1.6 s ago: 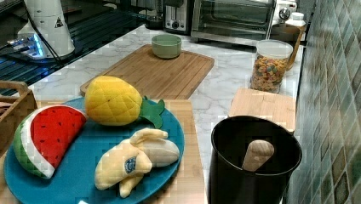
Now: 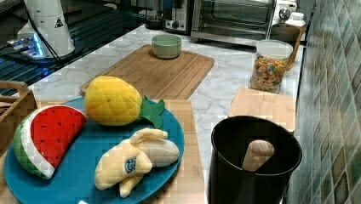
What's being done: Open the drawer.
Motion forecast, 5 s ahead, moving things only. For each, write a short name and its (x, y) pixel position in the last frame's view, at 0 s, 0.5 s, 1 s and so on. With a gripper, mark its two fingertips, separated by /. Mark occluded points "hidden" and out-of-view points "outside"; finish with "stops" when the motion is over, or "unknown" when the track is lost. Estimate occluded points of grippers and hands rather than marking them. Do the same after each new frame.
wooden drawer: hidden hidden hidden hidden hidden hidden hidden hidden (98, 138) (100, 123) (102, 109)
robot gripper: (160, 20)/(178, 16) (145, 42)/(159, 33) (133, 62)/(144, 50) (124, 79)/(135, 67) (115, 96)/(125, 85) (107, 107)/(117, 95) (99, 117)/(108, 106) (101, 110)/(108, 102) (102, 103)/(108, 98) (108, 88)/(113, 85) (112, 77)/(117, 74)

